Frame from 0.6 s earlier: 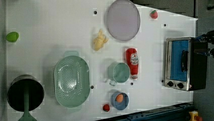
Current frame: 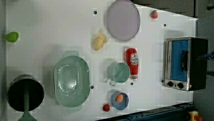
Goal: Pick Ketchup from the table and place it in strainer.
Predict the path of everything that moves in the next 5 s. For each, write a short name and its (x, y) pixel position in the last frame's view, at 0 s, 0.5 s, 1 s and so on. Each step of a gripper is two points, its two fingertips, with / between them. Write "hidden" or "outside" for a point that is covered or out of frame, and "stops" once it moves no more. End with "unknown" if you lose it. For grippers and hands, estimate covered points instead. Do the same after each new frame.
red ketchup bottle: (132, 63) (132, 63) (132, 63) (132, 63) (132, 63) (136, 61) (148, 58) (133, 63) (114, 69) (89, 74) (76, 77)
robot gripper: (198, 59)/(207, 73) (165, 62)/(177, 68) (142, 62)/(156, 64) (134, 61)/(148, 62) (128, 63)/(140, 64) (131, 63)/(141, 63) (141, 59)/(152, 59) (125, 65)/(138, 65) (106, 71)/(119, 72) (82, 75)/(94, 75) (97, 71)/(107, 74)

